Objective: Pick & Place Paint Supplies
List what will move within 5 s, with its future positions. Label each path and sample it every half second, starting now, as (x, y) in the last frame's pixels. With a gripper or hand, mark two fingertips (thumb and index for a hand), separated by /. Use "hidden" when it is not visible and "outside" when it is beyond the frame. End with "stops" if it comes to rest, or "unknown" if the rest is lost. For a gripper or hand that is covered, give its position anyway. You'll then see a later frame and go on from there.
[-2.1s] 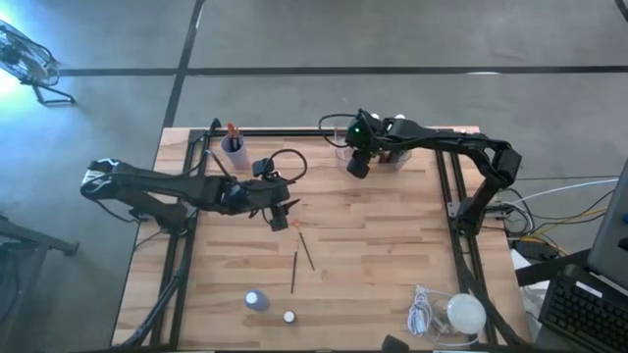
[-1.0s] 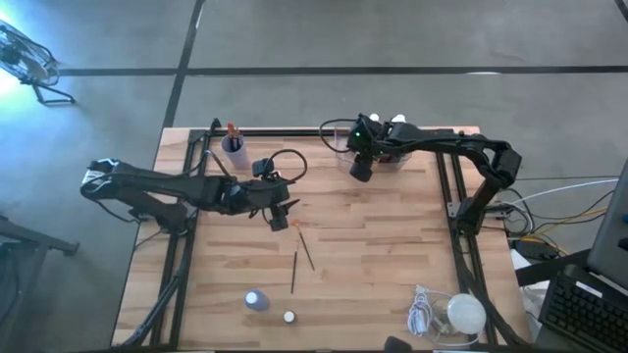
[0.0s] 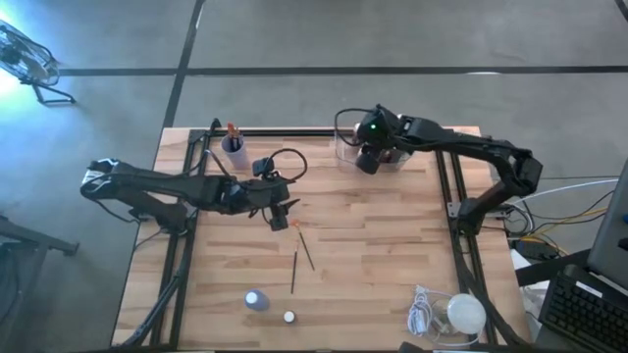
robot's left gripper: (295, 181)/(299, 197) (292, 180)/(296, 197) (266, 173)/(273, 188) (257, 167)/(266, 180) (263, 190)/(268, 204) (285, 202)/(283, 218) (294, 220)/(287, 232) (295, 218)/(290, 226) (299, 217)/(293, 225) (299, 218)/(293, 226) (297, 224)/(295, 227)
robot's right gripper: (361, 148)/(364, 141) (361, 150)/(364, 142) (342, 191)/(344, 183) (310, 217)/(313, 208) (349, 187)/(354, 181) (372, 180)/(380, 174) stops

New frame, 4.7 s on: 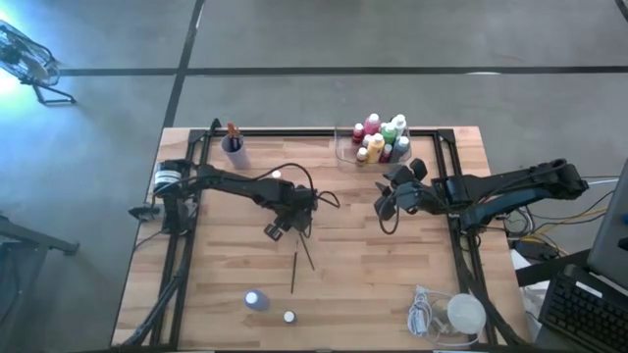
paintbrush with orange bristles: (304, 246) (307, 248) (314, 243) (318, 237) (321, 235) (324, 232) (326, 230) (325, 228) (327, 224) (329, 220) (323, 215)
robot's left gripper: (298, 220)/(293, 226) (298, 225)/(297, 226) (299, 223)/(299, 223) (300, 223)/(300, 223) (304, 221)/(304, 221) (302, 221)/(302, 221) (300, 218)/(300, 218) (299, 218)/(299, 219) (278, 187)/(278, 196) stops
robot's right gripper: (376, 183)/(383, 176) (376, 183)/(383, 176) (369, 193)/(373, 187) (343, 231)/(345, 222) (330, 240)/(332, 229) (330, 239)/(332, 229) (330, 236)/(331, 230) (332, 233)/(332, 233) (341, 227)/(341, 227) (329, 220)/(329, 220) (323, 207)/(323, 207)

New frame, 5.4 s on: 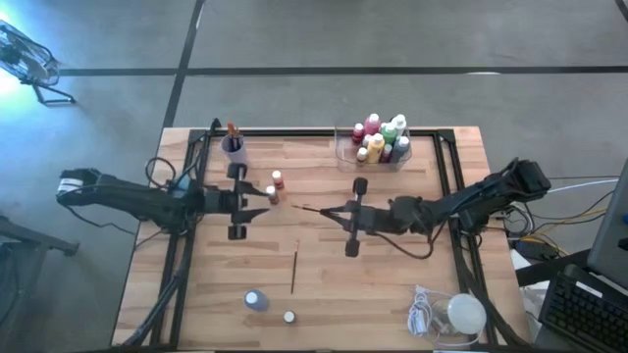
paintbrush with orange bristles: (318, 211) (316, 211) (315, 211) (315, 211) (309, 208) (274, 170) (239, 130) (234, 128) (234, 132) (233, 137) (233, 140)
robot's left gripper: (268, 195)/(268, 208) (291, 198)/(290, 212) (295, 200)/(294, 214) (295, 207)/(295, 209) (291, 205)/(291, 206) (272, 161)/(272, 162) (235, 115)/(236, 116) (229, 115)/(230, 116) (229, 117)/(230, 118) (232, 125)/(233, 125) (232, 134)/(233, 134)
robot's right gripper: (321, 211)/(321, 211) (319, 211)/(319, 211) (319, 212)/(319, 211) (319, 212)/(319, 211) (319, 211)/(319, 208) (328, 190)/(334, 180) (330, 187)/(340, 174) stops

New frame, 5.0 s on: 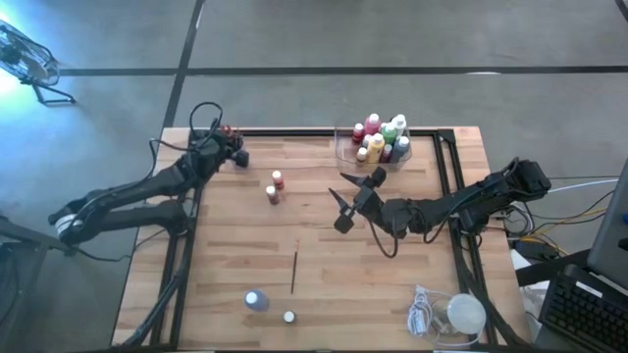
human hand: outside outside outside outside outside (35, 277)/(43, 275) (46, 142)/(56, 142) (130, 150)/(136, 162) outside outside outside
robot's left gripper: (232, 134)/(233, 134) (234, 136)/(236, 137) (231, 123)/(241, 128) (262, 132)/(267, 141) (277, 178)/(280, 191) (271, 202)/(273, 215) (258, 206)/(261, 217) (261, 205)/(264, 216) (258, 198)/(264, 210) stops

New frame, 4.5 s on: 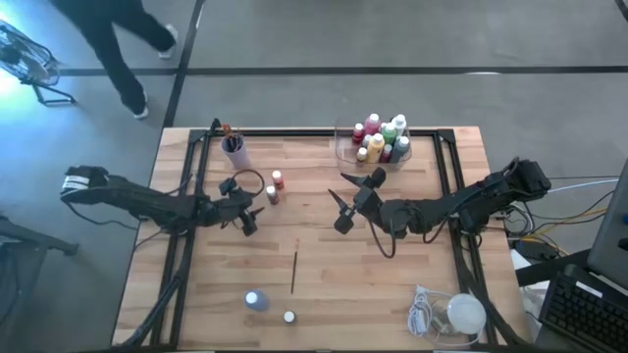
robot's left gripper: (259, 195)/(265, 207) (262, 195)/(267, 208) (267, 205)/(272, 218) (273, 221)/(277, 234) (287, 234)/(285, 249) (297, 235)/(290, 247) (299, 236)/(291, 245) (301, 238)/(292, 247) (295, 245)/(287, 253) (291, 248)/(286, 253) (288, 249)/(286, 251)

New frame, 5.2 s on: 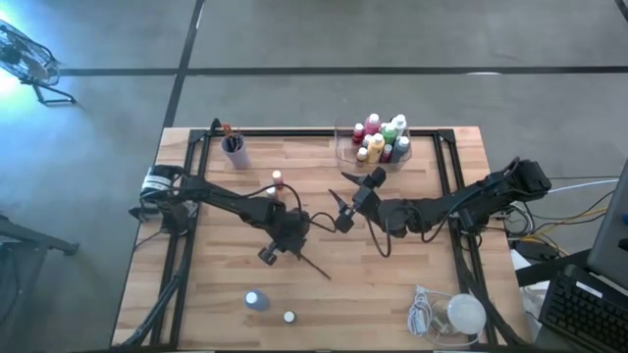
thin dark paintbrush: (309, 262) (310, 259) (311, 258) (312, 258) (313, 258) (314, 258) (318, 254) (323, 249) (329, 246) (341, 237) (352, 229)
robot's left gripper: (287, 250)/(287, 251) (287, 250)/(287, 250) (288, 248)/(288, 248) (293, 246)/(293, 246) (291, 247)/(291, 247) (293, 246)/(293, 246) (297, 239)/(297, 239) (303, 237)/(303, 237) (303, 237)/(303, 237) (302, 235)/(301, 239) (265, 205)/(263, 215)
robot's right gripper: (330, 188)/(341, 174) (328, 202)/(337, 187) (327, 239)/(331, 222) (326, 239)/(330, 223) (344, 236)/(350, 217) (333, 262)/(336, 245) (323, 260)/(326, 244) (323, 257)/(326, 244) (324, 249)/(324, 247) (325, 247)/(325, 247) (348, 231)/(348, 231)

